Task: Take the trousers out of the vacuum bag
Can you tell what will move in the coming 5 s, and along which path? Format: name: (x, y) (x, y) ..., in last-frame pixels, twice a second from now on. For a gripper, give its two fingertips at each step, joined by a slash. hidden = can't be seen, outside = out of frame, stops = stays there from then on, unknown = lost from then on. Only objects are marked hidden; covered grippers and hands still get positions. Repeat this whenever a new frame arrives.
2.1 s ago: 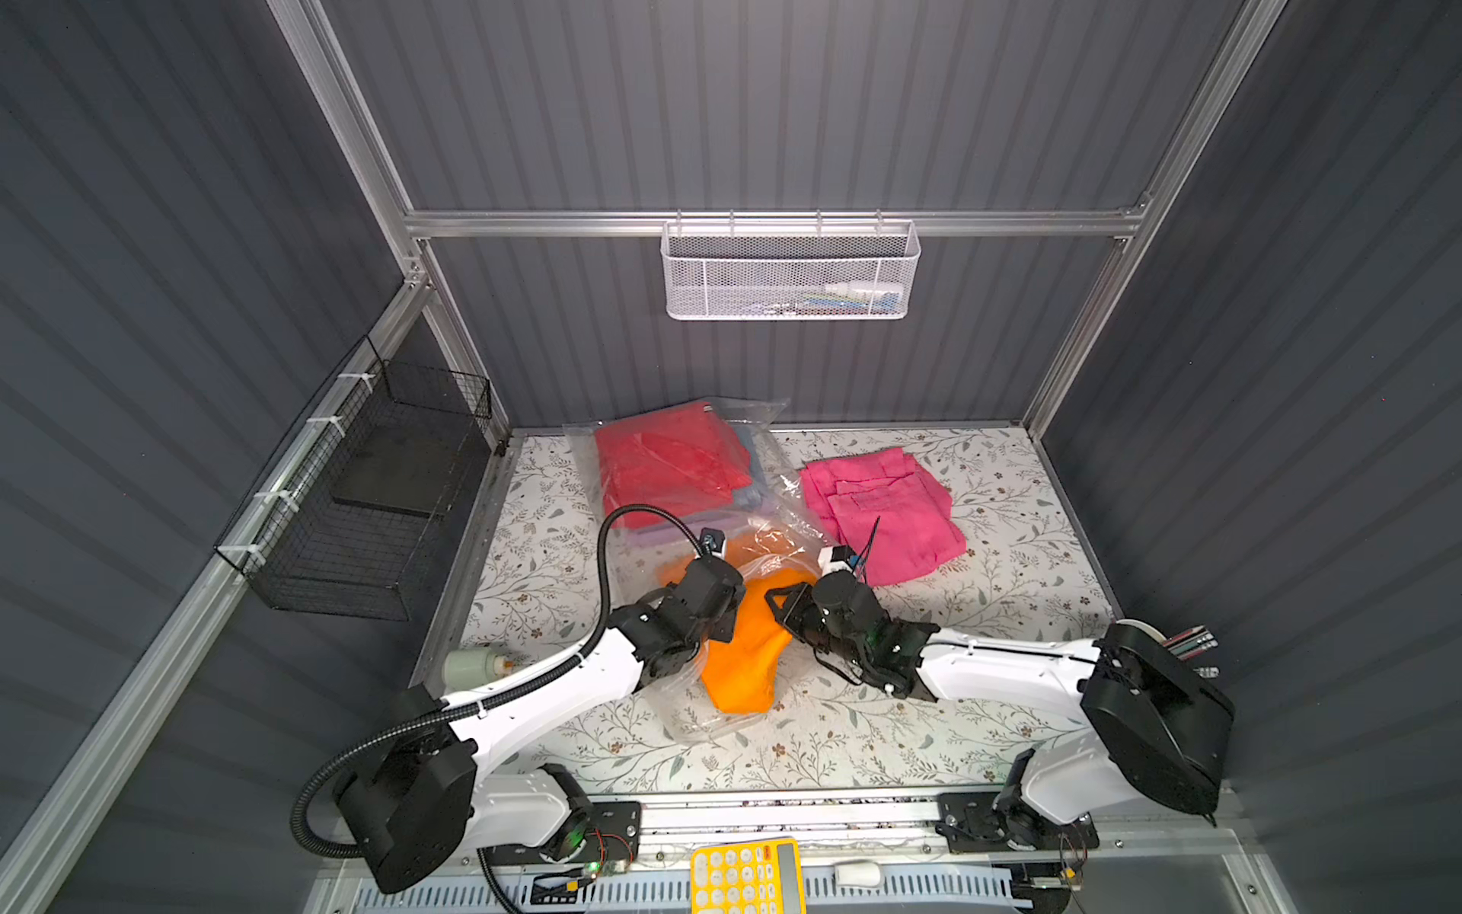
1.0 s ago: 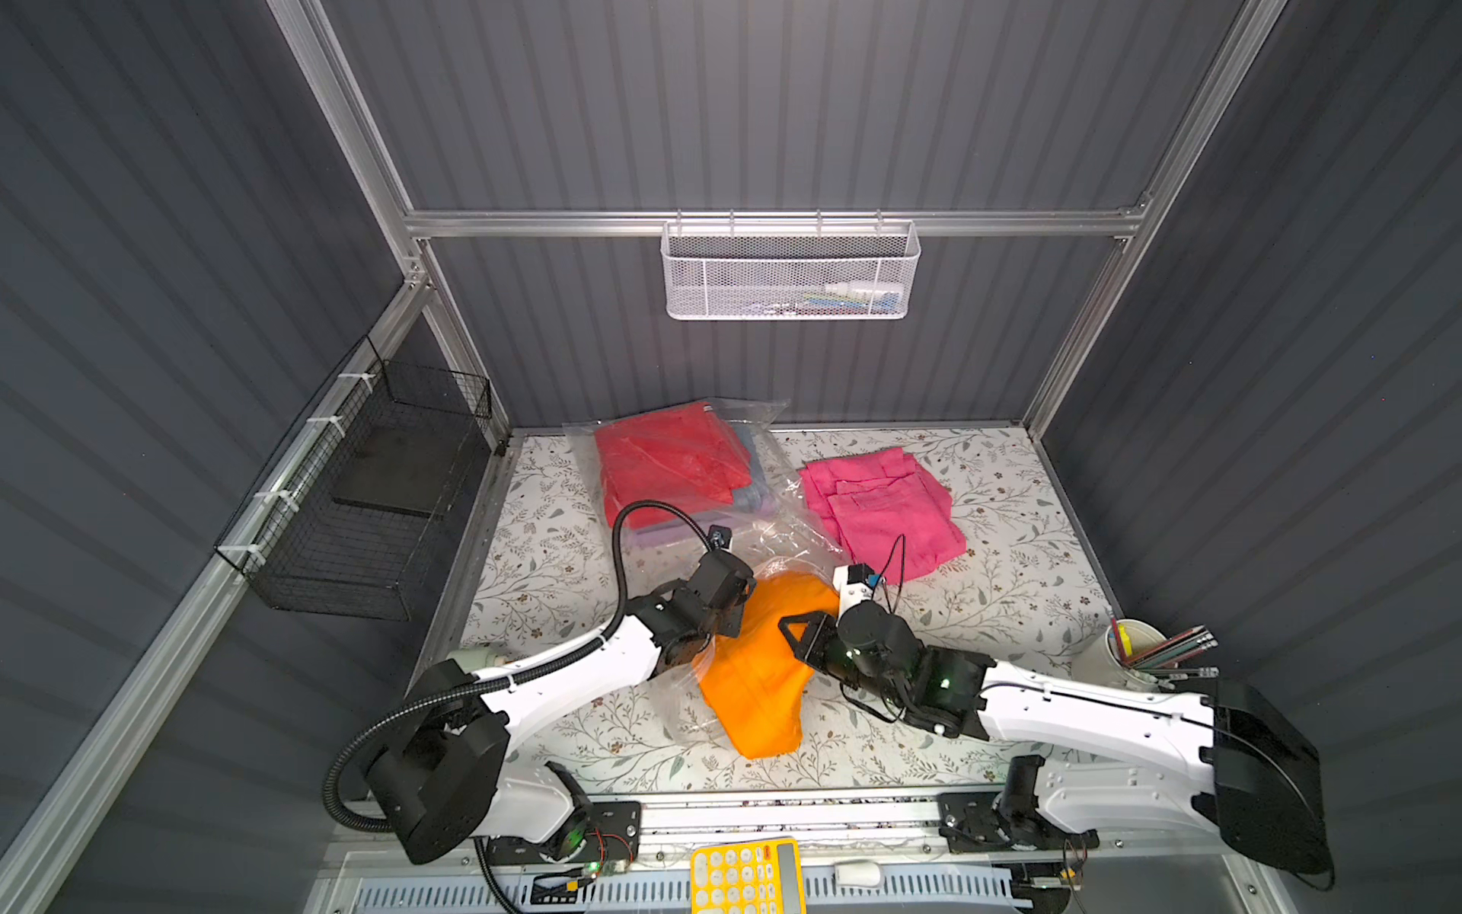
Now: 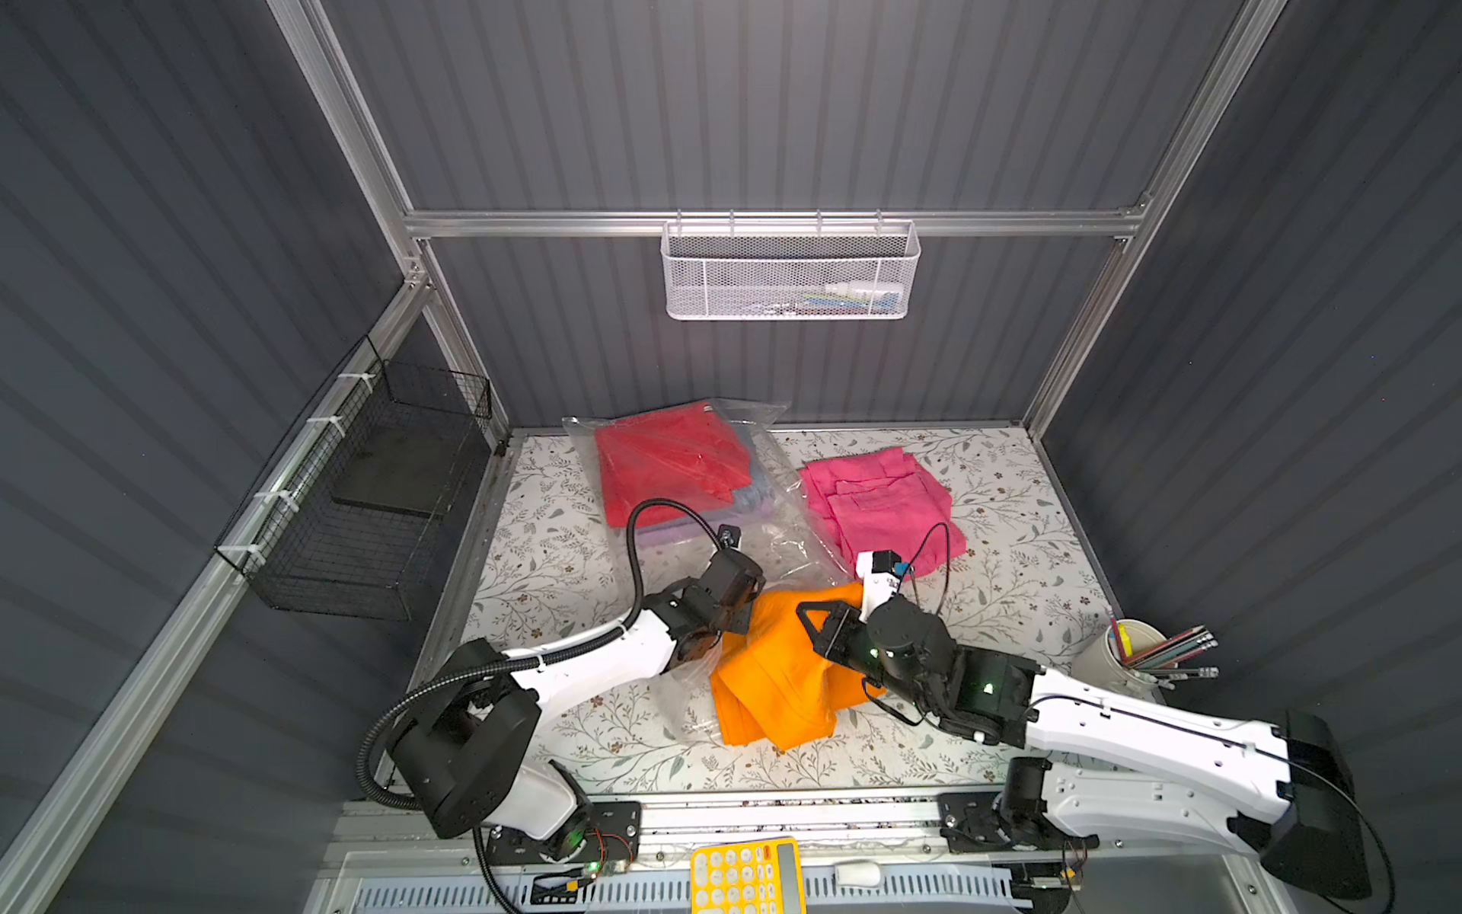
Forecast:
orange trousers: (786, 663) (791, 677) (794, 683) (794, 683) (791, 680) (794, 679) (797, 677) (814, 667) (836, 650) (869, 611) (905, 566)
right gripper: (800, 603)/(797, 610) (816, 644)/(814, 651) (825, 664)/(823, 671) (826, 667)/(823, 674) (826, 661)/(824, 668) (829, 655)/(826, 662) (824, 643)/(821, 649) (833, 625)/(831, 632) (860, 605)/(858, 612) (894, 566)/(891, 573) (929, 523)/(925, 530)

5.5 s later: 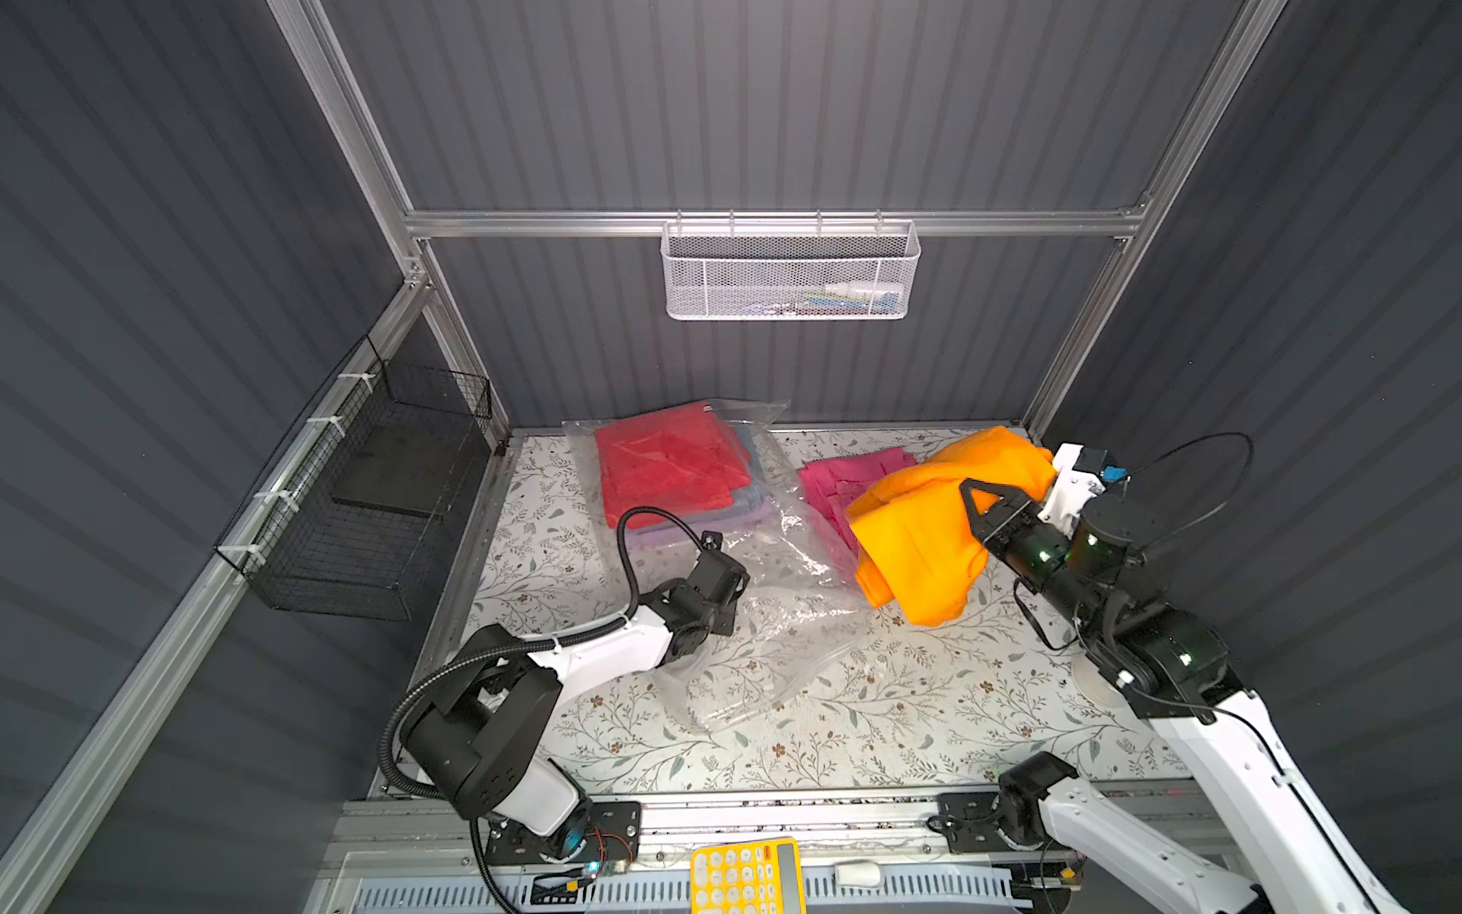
orange trousers: (941, 521) (936, 521) (920, 503) (901, 480) (887, 466) (889, 489) (890, 508) stops
right gripper: (964, 480)/(959, 487) (960, 476)/(956, 483) (945, 458)/(940, 465) (926, 437)/(922, 444) (912, 428)/(908, 435) (916, 466)/(911, 475) (915, 496)/(910, 507) (896, 496)/(890, 508) (878, 496)/(869, 509) (892, 467)/(879, 481) (900, 459)/(884, 473)

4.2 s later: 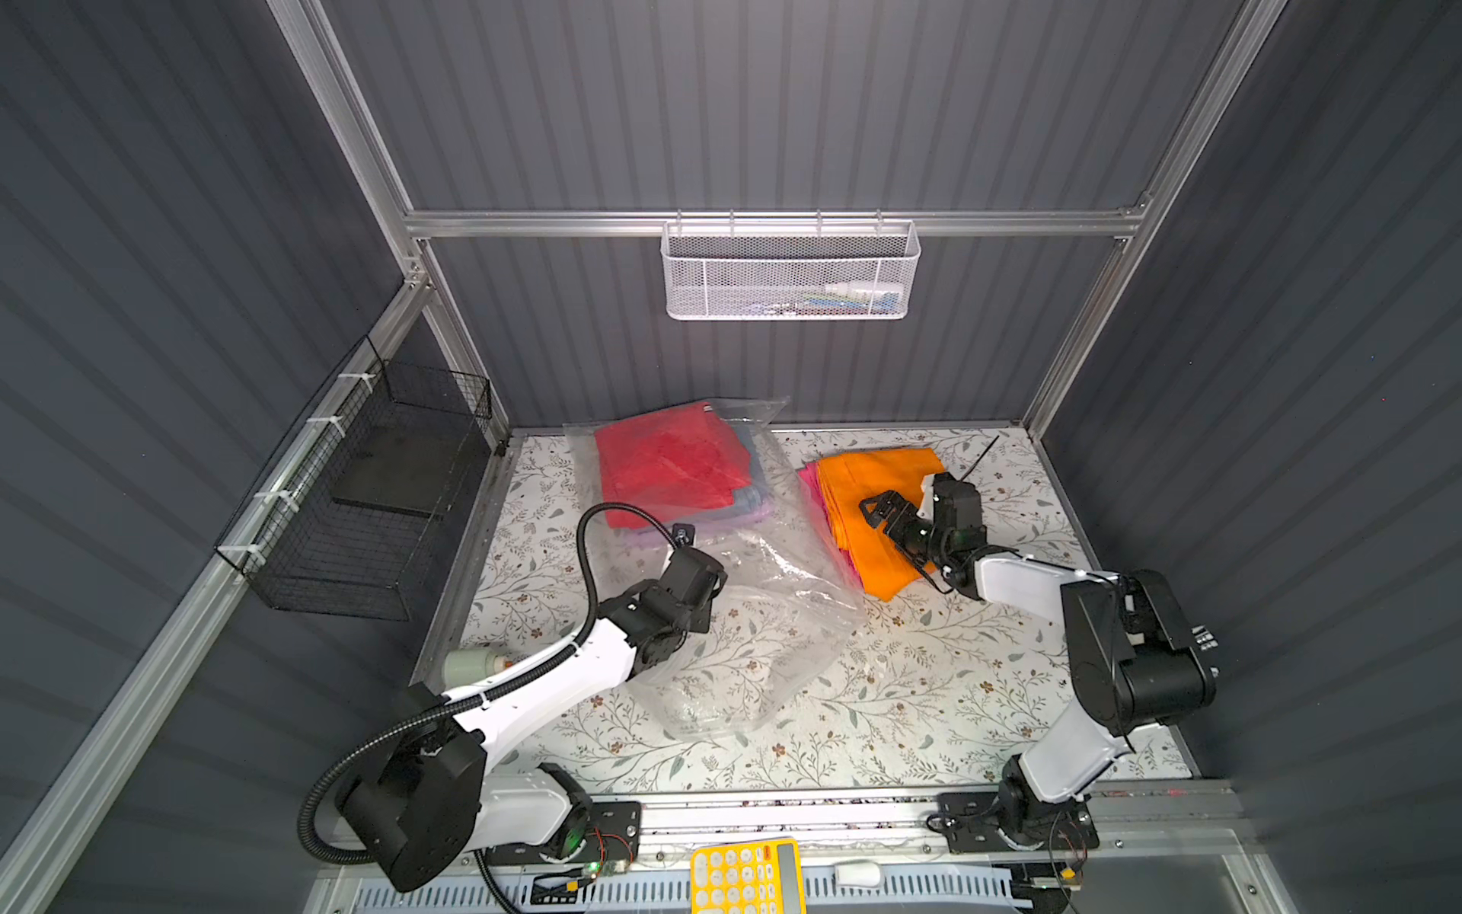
right gripper: (870, 496)/(861, 510) (907, 448)/(891, 462) (895, 466)/(880, 481) (884, 484)/(868, 500) (895, 478)/(879, 501) (905, 471)/(889, 502) (874, 497)/(863, 532) (815, 544)/(813, 581) (757, 591)/(763, 629) (740, 590)/(744, 628) (747, 571)/(748, 606)

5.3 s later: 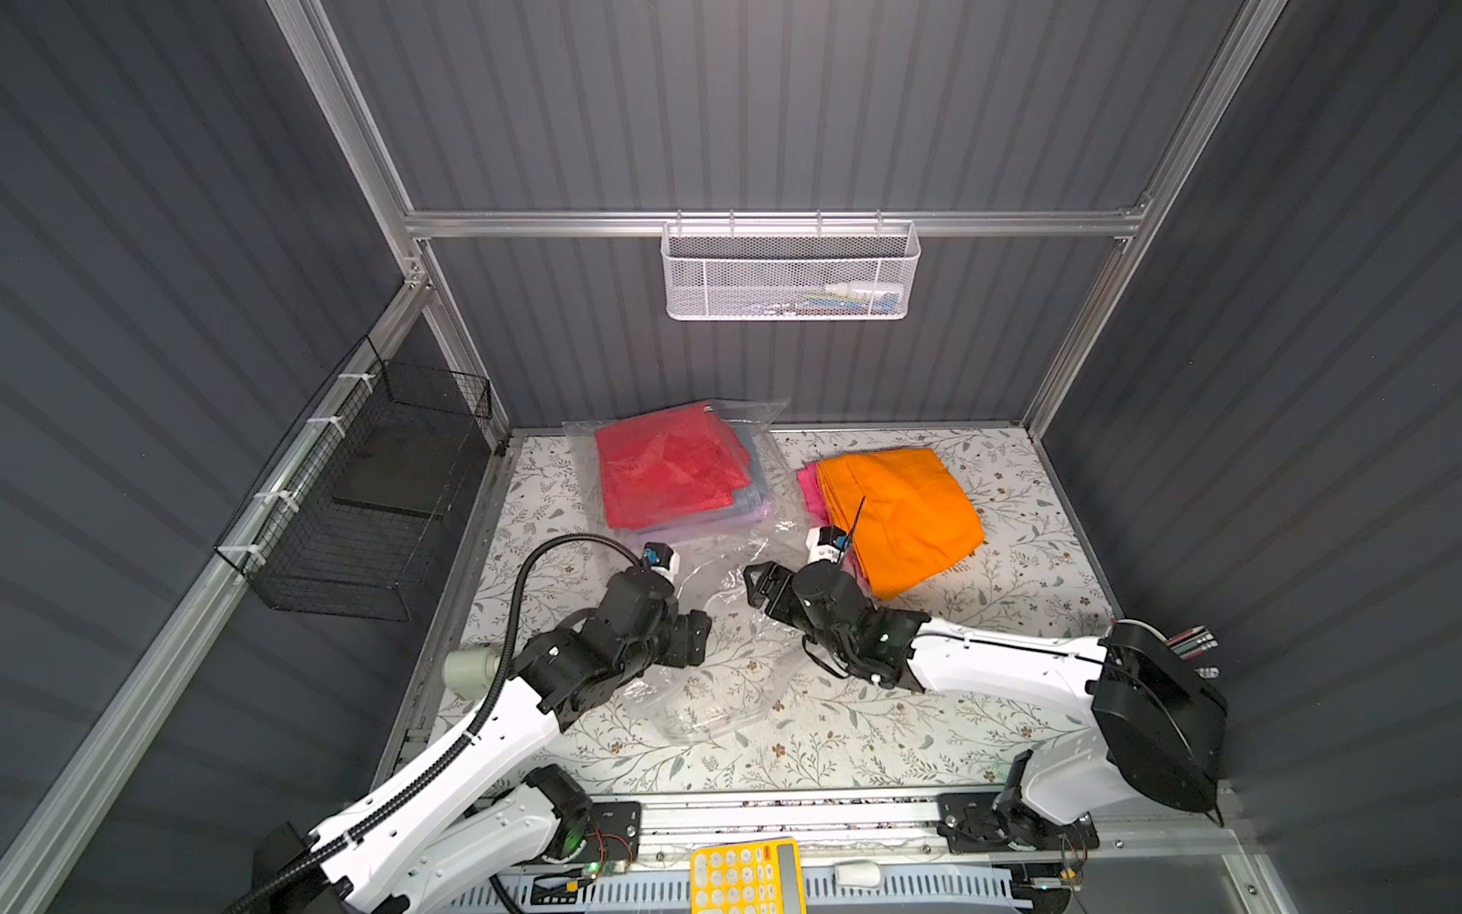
clear vacuum bag: (708, 560) (708, 560) (708, 560) (709, 556) (709, 551) (707, 545) (705, 539) (699, 531) stops
left gripper: (708, 617)/(701, 663) (708, 651)/(701, 692) (707, 663)/(700, 686) (707, 649)/(700, 662) (708, 624)/(701, 633) (706, 607)/(699, 615) (704, 590)/(697, 597) (699, 572)/(692, 578) (687, 557)/(680, 563) stops
right gripper: (747, 567)/(749, 601) (752, 560)/(754, 594) (757, 557)/(760, 591) (746, 579)/(755, 618) (729, 596)/(741, 637) (718, 577)/(728, 614) (708, 558)/(714, 590) (710, 532)/(713, 560) (698, 543)/(700, 571) (692, 529)/(694, 556) (690, 521)/(692, 548)

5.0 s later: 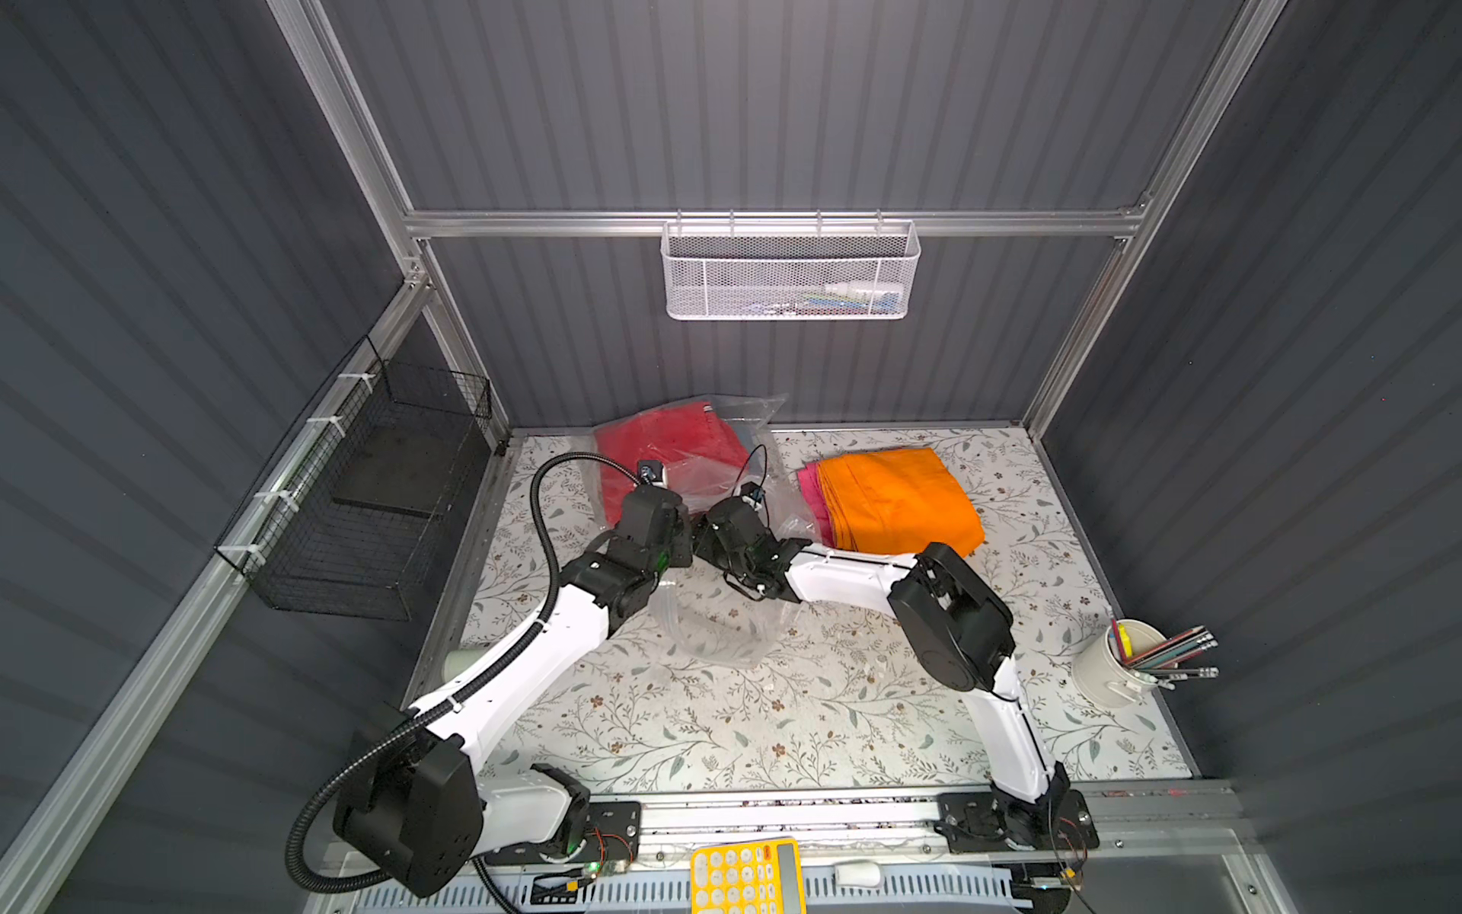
red trousers: (672, 462) (672, 462) (672, 462) (672, 462) (672, 462) (672, 462) (672, 462) (678, 473) (690, 492) (698, 503) (699, 505)
clear vacuum bag: (699, 521) (697, 519) (697, 519) (695, 515) (694, 514) (694, 513) (694, 512) (701, 520) (711, 534) (720, 548) (722, 551)
blue-grey folded garment: (690, 473) (690, 473) (690, 473) (690, 473) (690, 473) (690, 473) (690, 473) (696, 484) (706, 503) (714, 515) (715, 516)
left gripper: (688, 548)/(681, 555) (685, 548)/(679, 555) (684, 547)/(677, 554) (683, 546)/(676, 553) (683, 546)/(676, 553) (684, 547)/(678, 554) (684, 548)/(677, 555) (679, 559)/(672, 566) (673, 577)/(666, 584) stops
right gripper: (690, 521)/(692, 548) (683, 514)/(685, 542) (681, 514)/(684, 542) (679, 509)/(681, 536) (682, 510)/(684, 533) (686, 516)/(687, 530) (688, 519)/(688, 528) (701, 534)/(700, 542) (722, 559)/(720, 566) (730, 566)/(728, 573) (720, 558)/(720, 572)

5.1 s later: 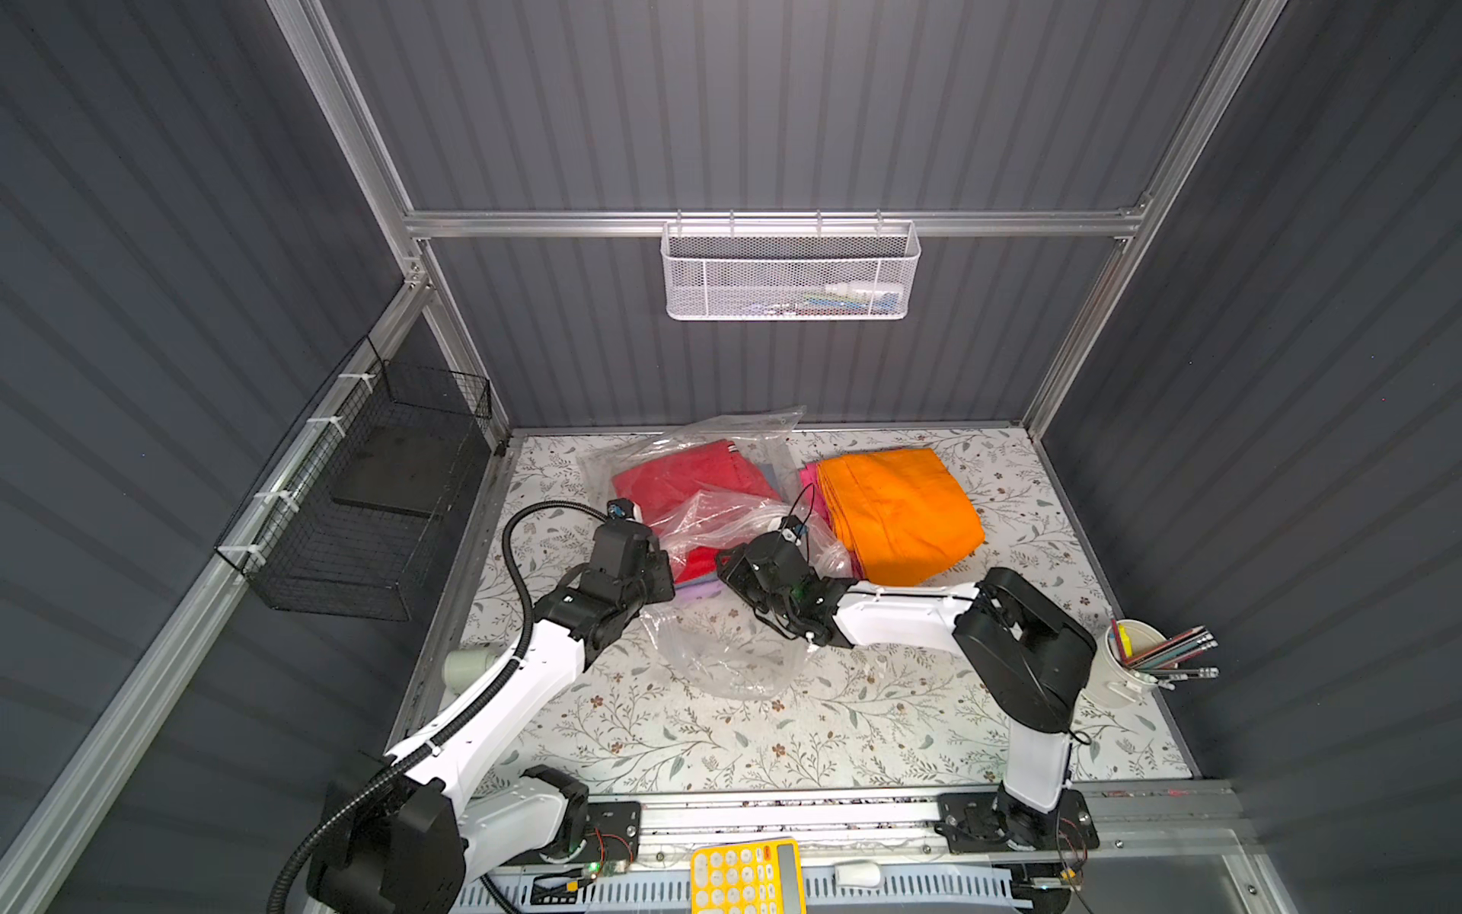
red trousers: (699, 505) (699, 504) (700, 505) (707, 514) (710, 518) (707, 515) (706, 512) (711, 517) (717, 526) (722, 535) (729, 546)
right gripper: (717, 555)/(717, 571) (717, 553)/(716, 566) (720, 550)/(718, 561) (733, 548)/(731, 557) (731, 552)/(728, 561) (726, 546)/(724, 555) (727, 535)/(725, 544) (734, 533)/(731, 542) (741, 537)/(738, 546) (747, 542)/(744, 551) (752, 548)/(749, 558)

